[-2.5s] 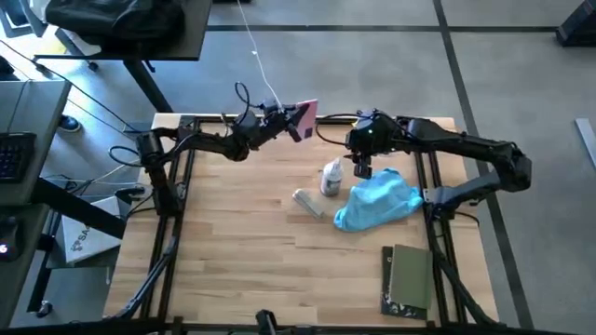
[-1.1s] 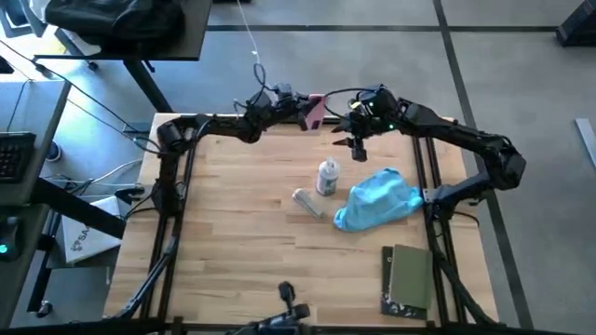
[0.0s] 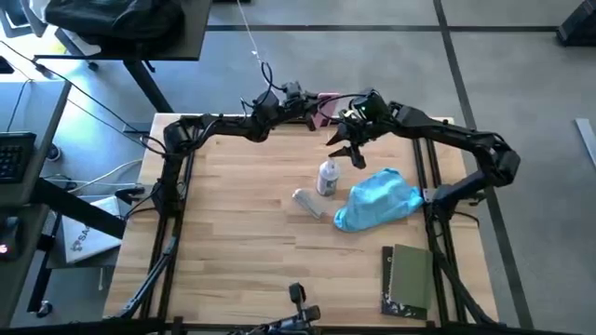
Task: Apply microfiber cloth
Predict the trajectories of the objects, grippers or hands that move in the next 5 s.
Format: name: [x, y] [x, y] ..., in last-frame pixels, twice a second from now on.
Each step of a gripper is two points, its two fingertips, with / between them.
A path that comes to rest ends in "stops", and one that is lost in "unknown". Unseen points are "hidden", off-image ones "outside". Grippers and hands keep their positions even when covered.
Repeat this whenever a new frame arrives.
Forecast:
pink smartphone: [325, 110] [326, 111] [325, 111] [326, 112] [325, 112] [328, 116] [332, 128] [327, 121] [321, 111] [325, 125] [321, 125]
left gripper: [331, 98]/[329, 102] [331, 98]/[329, 102] [331, 98]/[329, 103] [331, 99]/[329, 104] [331, 99]/[329, 103] [333, 103]/[332, 108] [335, 115]/[333, 120] [329, 104]/[329, 110] [321, 94]/[321, 99] [328, 110]/[327, 116] [325, 110]/[324, 116]

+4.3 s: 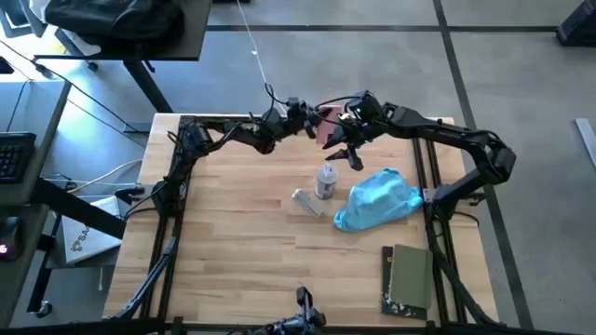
pink smartphone: [330, 125] [319, 126] [325, 123] [326, 102] [320, 88] [313, 93] [313, 115] [316, 130] [317, 138] [318, 138] [318, 130]
left gripper: [332, 110]/[332, 115] [322, 111]/[321, 116] [330, 110]/[329, 115] [331, 88]/[329, 94] [324, 78]/[323, 83] [318, 85]/[318, 90] [319, 112]/[317, 116] [323, 129]/[321, 132] [326, 135]/[324, 139] [327, 136]/[325, 139] [327, 128]/[326, 131]
right gripper: [325, 159]/[322, 149] [325, 159]/[322, 149] [324, 159]/[322, 149] [324, 159]/[322, 149] [329, 145]/[328, 134] [338, 157]/[336, 146] [338, 178]/[335, 168] [336, 184]/[332, 172] [338, 181]/[334, 170] [337, 173]/[333, 163] [342, 165]/[339, 153]

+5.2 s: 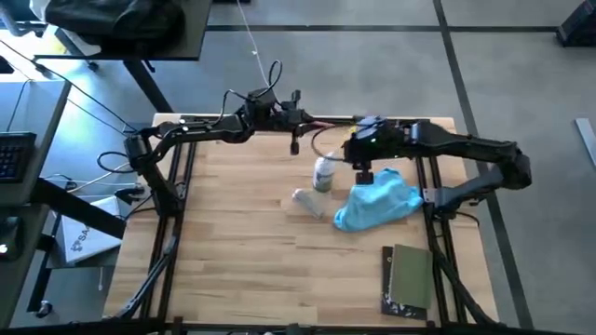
pink smartphone: [319, 125] [318, 122] [320, 132] [324, 127] [330, 136] [333, 158] [332, 168] stops
left gripper: [327, 123]/[326, 127] [327, 119]/[327, 124] [330, 130]/[329, 134] [334, 129]/[334, 133] [337, 153]/[337, 157] [338, 175]/[337, 179] [334, 185]/[333, 189] [335, 182]/[334, 186] stops
right gripper: [346, 161]/[343, 149] [344, 162]/[346, 149] [342, 169]/[344, 157] [351, 157]/[354, 147] [358, 140]/[361, 134] [348, 140]/[349, 136] [340, 141]/[341, 138] [342, 136]/[341, 132] [329, 147]/[328, 143] [319, 145]/[318, 142] [319, 145]/[318, 142]

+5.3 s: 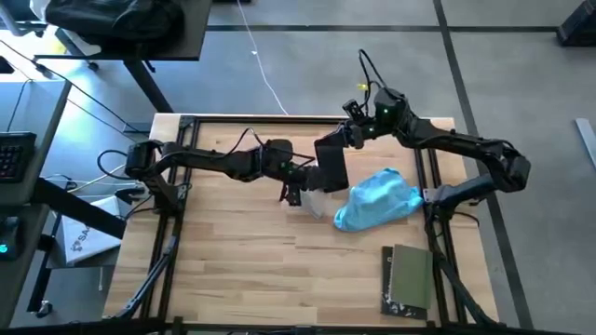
pink smartphone: [332, 166] [351, 157] [370, 149] [370, 148] [362, 149] [368, 142] [377, 142] [386, 142] [393, 143] stops
left gripper: [333, 176]/[332, 187] [327, 151]/[326, 164] [320, 127]/[321, 141] [320, 129]/[319, 143] [324, 146]/[320, 157] [324, 145]/[320, 157] [332, 135]/[325, 153] [339, 126]/[331, 148] [346, 121]/[335, 147] [350, 133]/[335, 156] [349, 136]/[333, 160]
right gripper: [319, 144]/[319, 141] [340, 138]/[340, 135] [362, 133]/[362, 129] [363, 135]/[363, 131] [354, 139]/[354, 135] [360, 133]/[360, 129] [366, 135]/[366, 131] [373, 138]/[372, 134] [378, 140]/[377, 136] stops

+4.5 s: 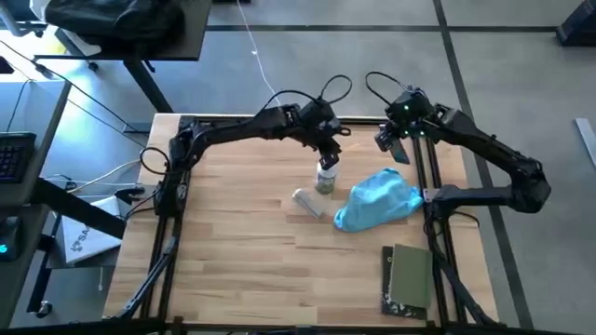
pink smartphone: [395, 144] [396, 145] [396, 145] [394, 145] [385, 144] [379, 145] stops
small white spray bottle: [326, 175] [323, 176] [323, 176] [322, 176] [321, 177] [320, 177] [318, 179] [315, 181] stops
left gripper: [350, 133]/[335, 156] [349, 136]/[333, 160] [348, 137]/[332, 162] [347, 139]/[331, 163] [347, 139]/[330, 163] [345, 139]/[328, 163] [344, 141]/[326, 165] [343, 142]/[324, 167] stops

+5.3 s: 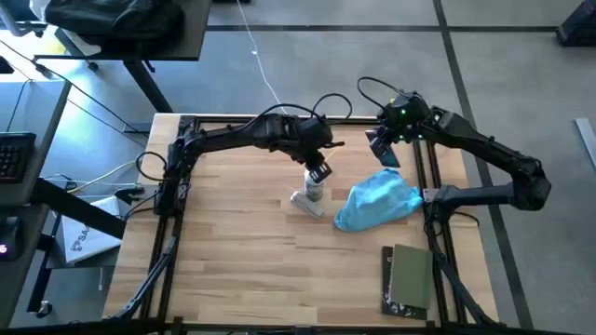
pink smartphone: [383, 149] [383, 149] [375, 151] [366, 153] [358, 155] [356, 155] [354, 155] [355, 155] [354, 153] [347, 146] [352, 141]
right gripper: [373, 146]/[372, 142] [373, 146]/[372, 142] [367, 148]/[366, 144] [360, 150]/[359, 146] [354, 152]/[353, 148] [353, 154]/[352, 150] [351, 155]/[350, 151] [352, 154]/[351, 150] [351, 152]/[350, 148] [343, 148]/[342, 144] [347, 144]/[346, 140]

